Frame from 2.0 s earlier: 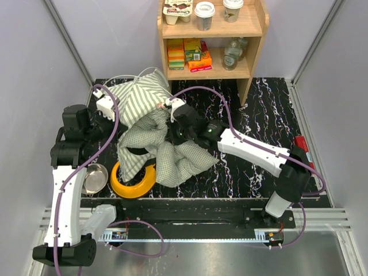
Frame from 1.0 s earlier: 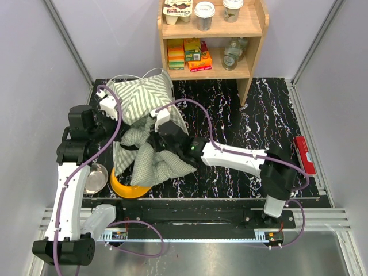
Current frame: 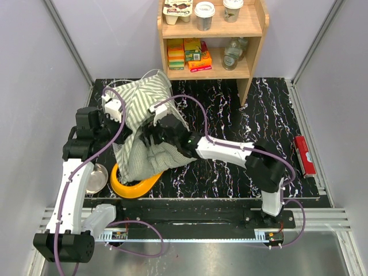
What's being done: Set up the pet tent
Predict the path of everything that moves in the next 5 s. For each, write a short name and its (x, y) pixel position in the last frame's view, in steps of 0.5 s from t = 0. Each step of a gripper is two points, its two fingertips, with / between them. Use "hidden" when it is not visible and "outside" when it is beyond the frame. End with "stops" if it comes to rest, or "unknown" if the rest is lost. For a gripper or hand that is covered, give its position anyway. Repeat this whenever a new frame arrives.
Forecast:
green checked cushion: (156, 151) (157, 157) (158, 160) (159, 159) (160, 159) (159, 157) (155, 152) (154, 147) (155, 145) stops
robot's left gripper: (132, 131)/(132, 131) (129, 134)/(129, 134) (130, 135)/(130, 135) (132, 136)/(132, 136) (133, 137)/(133, 137) (134, 138)/(134, 138) (134, 139)/(134, 139) (135, 140)/(135, 140) (136, 137)/(136, 137) (136, 130)/(136, 130) (135, 129)/(135, 129)
robot's right gripper: (140, 137)/(153, 128) (150, 155)/(159, 136) (166, 158)/(170, 135) (172, 198)/(166, 178) (165, 181)/(161, 163) (168, 169)/(168, 168) (155, 150)/(155, 150) (151, 126)/(151, 126) (160, 123)/(160, 123) (162, 140)/(162, 139) (156, 150)/(159, 137)

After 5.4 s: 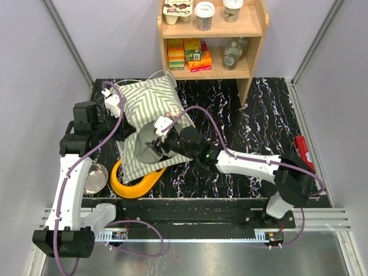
green striped pet tent with lace curtain: (151, 125) (152, 125) (154, 125) (154, 125) (156, 123) (156, 122) (156, 122) (158, 121) (161, 121) stops
green checked cushion: (156, 143) (158, 141) (159, 140) (159, 140) (161, 139) (162, 137) (163, 138) (164, 137) stops
robot's left gripper: (135, 129)/(135, 129) (137, 128)/(137, 128) (138, 127)/(138, 127) (138, 127)/(138, 127) (139, 127)/(139, 127) (140, 123)/(140, 123) (139, 125)/(139, 125) (137, 123)/(137, 123) (137, 120)/(137, 120) (138, 120)/(138, 120) (141, 121)/(141, 121)
robot's right gripper: (146, 142)/(154, 129) (142, 121)/(153, 116) (146, 110)/(146, 110) (152, 131)/(153, 130) (141, 115)/(153, 110) (139, 105)/(147, 103) (146, 119)/(146, 119) (143, 144)/(143, 144) (141, 160)/(141, 156) (170, 138)/(174, 134) (179, 117)/(186, 115)

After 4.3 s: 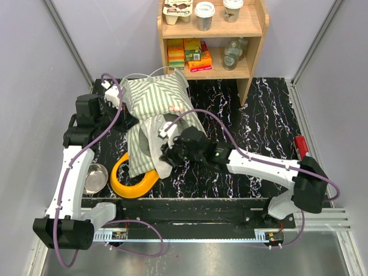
robot's left gripper: (138, 120)/(138, 120) (140, 120)/(140, 120) (143, 120)/(143, 120) (143, 120)/(143, 120) (143, 120)/(143, 120) stops
robot's right gripper: (160, 157)/(164, 152) (179, 121)/(185, 119) (175, 109)/(184, 107) (177, 109)/(177, 109) (178, 119)/(178, 119) (177, 118)/(177, 118) (172, 124)/(172, 124) (187, 108)/(187, 108) (180, 95)/(180, 95) (187, 123)/(187, 123) (183, 114)/(183, 113)

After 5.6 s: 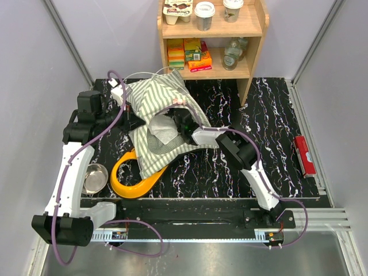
robot's right gripper: (180, 95)/(180, 95) (182, 113)/(184, 107) (171, 129)/(177, 118) (168, 113)/(182, 106) (169, 116)/(181, 113) (169, 118)/(181, 115) (167, 105)/(182, 104) (177, 97)/(177, 97) (167, 111)/(167, 111) (161, 133)/(161, 133) (171, 153)/(172, 150)

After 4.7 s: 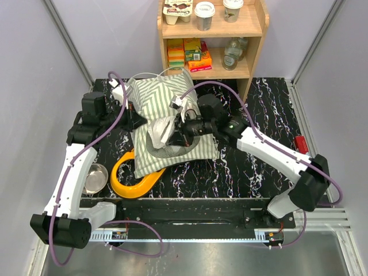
robot's right gripper: (166, 144)/(166, 144) (178, 152)/(182, 144) (185, 151)/(187, 150) (191, 151)/(191, 151) (204, 155)/(210, 152) (160, 148)/(167, 142) (155, 135)/(163, 131) (159, 135)/(159, 135) (155, 144)/(155, 144) (156, 142)/(156, 142) (152, 160)/(154, 158)

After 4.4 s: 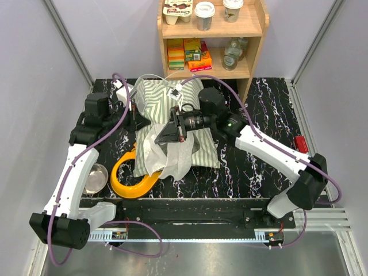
green striped pet tent with lace curtain: (173, 125) (172, 123) (171, 122) (171, 122) (171, 122) (171, 123) (171, 123) (170, 124) (163, 126) (136, 118) (117, 107)
robot's left gripper: (149, 121)/(149, 121) (148, 120)/(148, 120) (148, 120)/(148, 120) (148, 120)/(148, 120) (148, 120)/(148, 120) (148, 120)/(148, 120) (148, 120)/(148, 120) (146, 120)/(146, 120) (140, 120)/(140, 120) (123, 116)/(123, 116) (95, 97)/(95, 97)
robot's right gripper: (155, 142)/(155, 142) (153, 153)/(154, 152) (172, 173)/(177, 165) (162, 167)/(166, 157) (165, 163)/(165, 163) (164, 171)/(164, 171) (164, 202)/(167, 188) (193, 119)/(207, 108) (187, 109)/(190, 105) (174, 102)/(174, 102) (141, 74)/(141, 74)

